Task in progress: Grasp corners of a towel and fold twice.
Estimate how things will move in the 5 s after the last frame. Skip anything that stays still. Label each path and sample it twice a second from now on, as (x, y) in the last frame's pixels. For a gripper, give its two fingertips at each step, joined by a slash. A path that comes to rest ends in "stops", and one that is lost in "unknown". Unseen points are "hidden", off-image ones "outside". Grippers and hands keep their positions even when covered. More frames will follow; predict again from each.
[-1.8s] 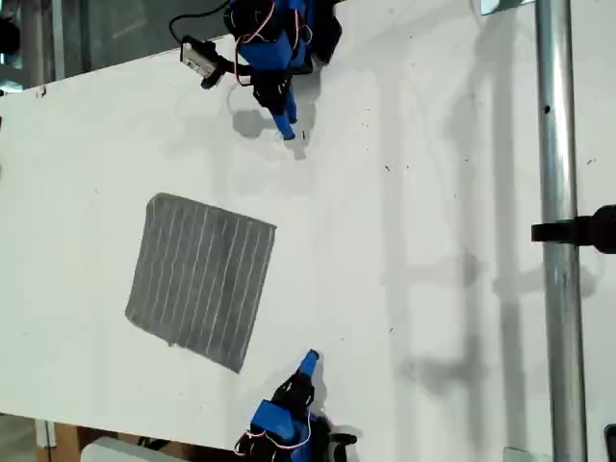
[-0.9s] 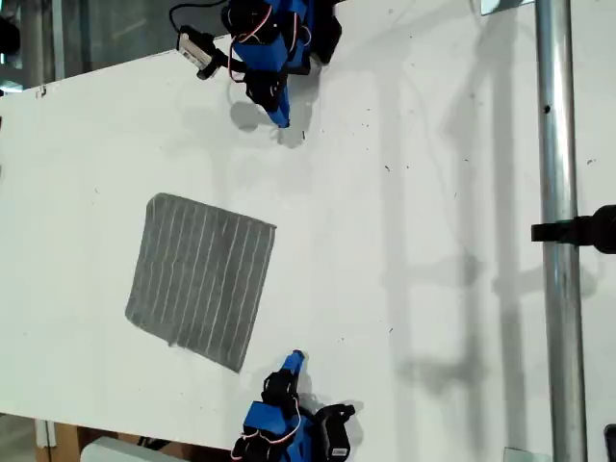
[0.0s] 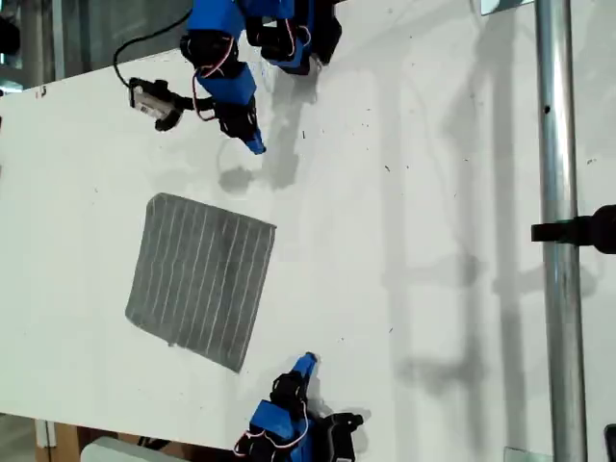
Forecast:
gray striped towel: (200, 279) (200, 279) (200, 279) (199, 279) (197, 278) (197, 278) (198, 278) (199, 277) (200, 277) (204, 275) (223, 270)
robot's left gripper: (312, 357)/(312, 357) (313, 358)/(313, 357) (314, 358)/(314, 357) (314, 358)/(314, 358) (306, 356)/(306, 355) (269, 359)/(269, 358) (224, 361)/(224, 339) (219, 364)/(218, 339) (241, 355)/(241, 329) (239, 352)/(239, 350) (260, 341)/(261, 340)
robot's right gripper: (257, 150)/(257, 150) (234, 222)/(228, 208) (245, 225)/(231, 204) (251, 226)/(240, 209) (254, 228)/(254, 228) (257, 228)/(257, 228) (261, 227)/(261, 226) (264, 223)/(263, 223) (264, 222)/(264, 222) (265, 222)/(264, 222) (283, 208)/(282, 207)

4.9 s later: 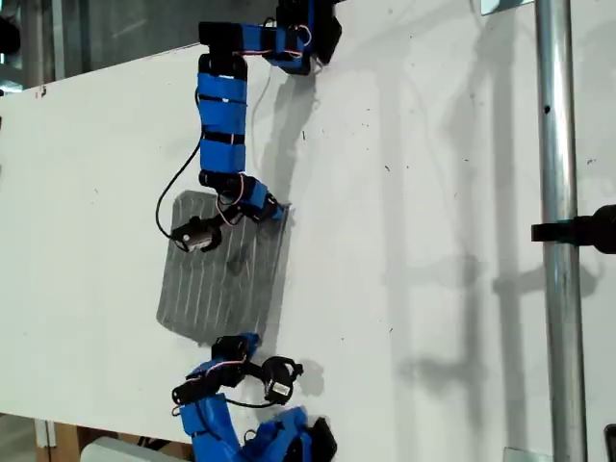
gray striped towel: (221, 270) (236, 266) (251, 262) (249, 258) (237, 255) (241, 255) (244, 255) (245, 254) (245, 254) (245, 254) (243, 261)
robot's left gripper: (254, 343)/(254, 341) (314, 338)/(314, 337) (291, 325)/(291, 324) (201, 319)/(202, 318) (212, 318)/(212, 317) (233, 317)/(233, 316) (254, 332)/(256, 316) (232, 353)/(231, 331) (258, 360)/(257, 357) (285, 351)/(285, 351) (288, 352)/(288, 352)
robot's right gripper: (278, 210)/(277, 210) (319, 186)/(319, 185) (290, 192)/(290, 192) (200, 188)/(200, 188) (216, 184)/(215, 184) (246, 185)/(245, 185) (256, 180)/(255, 177) (238, 163)/(232, 144) (256, 135)/(260, 110) (261, 164)/(269, 140) (246, 205)/(254, 187)

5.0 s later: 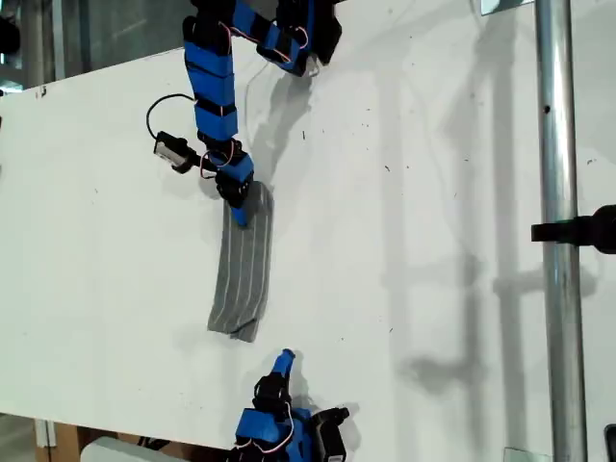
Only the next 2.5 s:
gray striped towel: (243, 261) (259, 204) (262, 208) (264, 217) stops
robot's right gripper: (246, 205)/(254, 187) (250, 153)/(250, 152) (253, 158)/(254, 157) (240, 221)/(246, 208) (208, 189)/(213, 184) (262, 133)/(263, 133)

